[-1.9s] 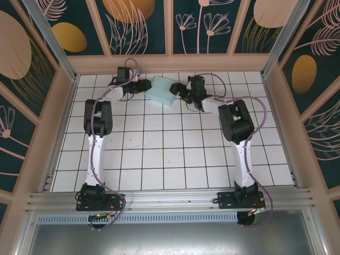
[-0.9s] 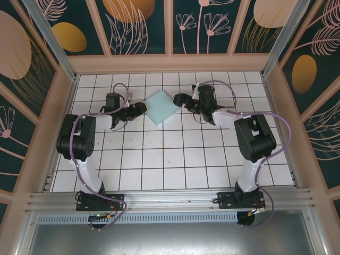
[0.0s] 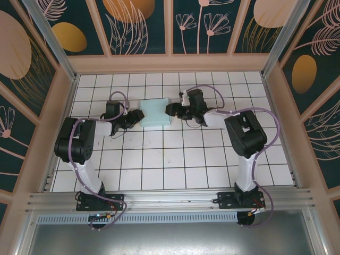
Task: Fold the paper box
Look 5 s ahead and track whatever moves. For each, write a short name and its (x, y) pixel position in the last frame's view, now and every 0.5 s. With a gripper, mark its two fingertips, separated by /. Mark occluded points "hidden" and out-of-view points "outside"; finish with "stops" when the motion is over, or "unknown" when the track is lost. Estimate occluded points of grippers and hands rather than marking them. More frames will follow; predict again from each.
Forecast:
light blue paper box: (155, 113) (157, 113) (159, 113) (161, 110) (165, 103) (167, 99) (168, 100) (176, 93) (180, 85) (177, 84) (176, 85)
robot's left gripper: (140, 120)/(144, 116) (142, 119)/(143, 118) (144, 118)/(144, 118) (143, 119)/(145, 117) (139, 110)/(146, 107) (146, 106)/(148, 105) (147, 104)/(150, 105) (150, 99)/(162, 109) (163, 98)/(179, 111) (174, 95)/(183, 103) (176, 96)/(180, 100)
robot's right gripper: (166, 111)/(173, 113) (172, 102)/(179, 107) (170, 106)/(178, 112) (167, 110)/(171, 113) (178, 102)/(181, 104) (176, 99)/(178, 99) (177, 100)/(179, 99) (184, 94)/(189, 96) (188, 85)/(193, 89) (184, 86)/(188, 90) (182, 86)/(187, 90)

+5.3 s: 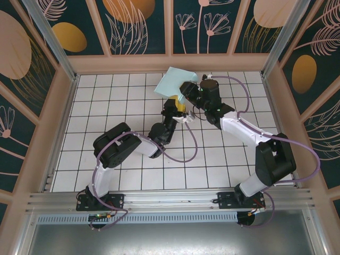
light blue paper box: (176, 85) (168, 87) (161, 83) (175, 79) (184, 76) (186, 78) (181, 89) (175, 102) (175, 109) stops
robot's left gripper: (176, 96)/(180, 100) (166, 96)/(173, 99) (148, 88)/(154, 89) (160, 86)/(163, 87) (167, 81)/(167, 82) (167, 83)/(168, 85) (160, 83)/(167, 93) (168, 97)/(170, 106) (168, 107)/(168, 115) stops
robot's right gripper: (182, 86)/(187, 90) (184, 84)/(193, 92) (203, 94)/(211, 98) (193, 98)/(197, 97) (192, 94)/(192, 91) (191, 95)/(192, 93) (188, 104)/(190, 100) (187, 115)/(189, 109) (188, 120)/(189, 114) (188, 120)/(192, 108) (196, 106)/(206, 97)

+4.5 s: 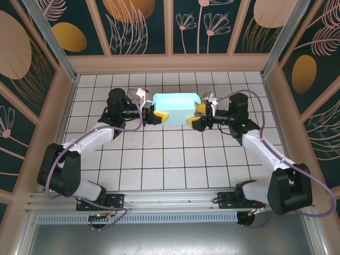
light blue paper box: (176, 109) (176, 111) (173, 119) (171, 127) (171, 127) (171, 127) (170, 126) (170, 125) (170, 126) (168, 127) (166, 128)
robot's left gripper: (168, 107)/(168, 115) (168, 109)/(169, 116) (164, 120)/(167, 126) (162, 126)/(165, 132) (162, 126)/(165, 133) (163, 126)/(165, 132) (162, 126)/(165, 132) (161, 124)/(164, 129) (161, 124)/(165, 130) (158, 123)/(164, 132) (145, 123)/(157, 134)
robot's right gripper: (188, 119)/(192, 108) (196, 106)/(206, 96) (194, 107)/(204, 100) (191, 116)/(198, 111) (186, 112)/(190, 109) (184, 117)/(189, 112) (187, 115)/(187, 115) (184, 113)/(184, 113) (185, 116)/(185, 116) (183, 117)/(183, 117) (181, 118)/(181, 118)

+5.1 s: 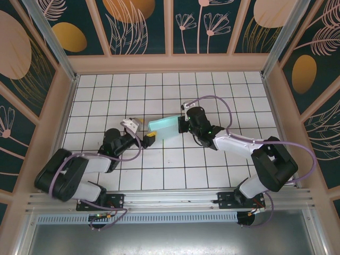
robot's left gripper: (143, 121)/(156, 132) (134, 112)/(143, 114) (139, 121)/(147, 121) (144, 123)/(149, 123) (147, 122)/(148, 122) (148, 120)/(148, 120) (148, 119)/(148, 119) (148, 123)/(148, 123) (148, 123)/(148, 123) (149, 123)/(149, 123) (144, 127)/(157, 129)
robot's right gripper: (181, 118)/(181, 118) (180, 117)/(180, 117) (180, 117)/(180, 117) (180, 117)/(180, 117) (180, 117)/(180, 117) (180, 117)/(180, 117) (179, 116)/(179, 116) (179, 118)/(179, 118) (173, 119)/(187, 115) (171, 114)/(183, 114) (170, 115)/(182, 115)

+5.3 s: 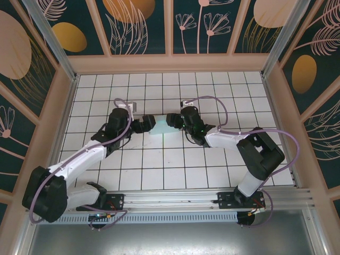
light blue paper box: (164, 125) (164, 125) (164, 123) (165, 122) (166, 121) (166, 121) (164, 122) (165, 125) (167, 130) (169, 135) (169, 136)
robot's left gripper: (138, 121)/(153, 119) (143, 125)/(150, 122) (148, 121)/(149, 120) (148, 120)/(150, 119) (150, 119)/(151, 119) (149, 119)/(152, 118) (148, 122)/(150, 122) (147, 123)/(151, 122) (139, 125)/(154, 121) (131, 108)/(148, 105) (104, 116)/(124, 115)
robot's right gripper: (170, 116)/(182, 115) (170, 117)/(182, 117) (175, 117)/(182, 118) (175, 119)/(187, 120) (183, 121)/(183, 121) (181, 118)/(183, 118) (178, 117)/(188, 119) (173, 116)/(179, 117) (178, 115)/(189, 115) (187, 105)/(200, 106) (213, 107)/(231, 109)

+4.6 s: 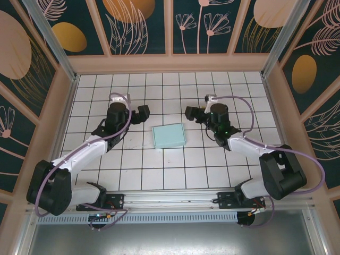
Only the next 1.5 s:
robot's left gripper: (129, 110)/(145, 107) (100, 117)/(120, 116) (91, 117)/(110, 115) (92, 115)/(111, 113)
robot's right gripper: (188, 107)/(202, 108) (218, 110)/(236, 112) (233, 116)/(251, 120) (231, 114)/(249, 117)

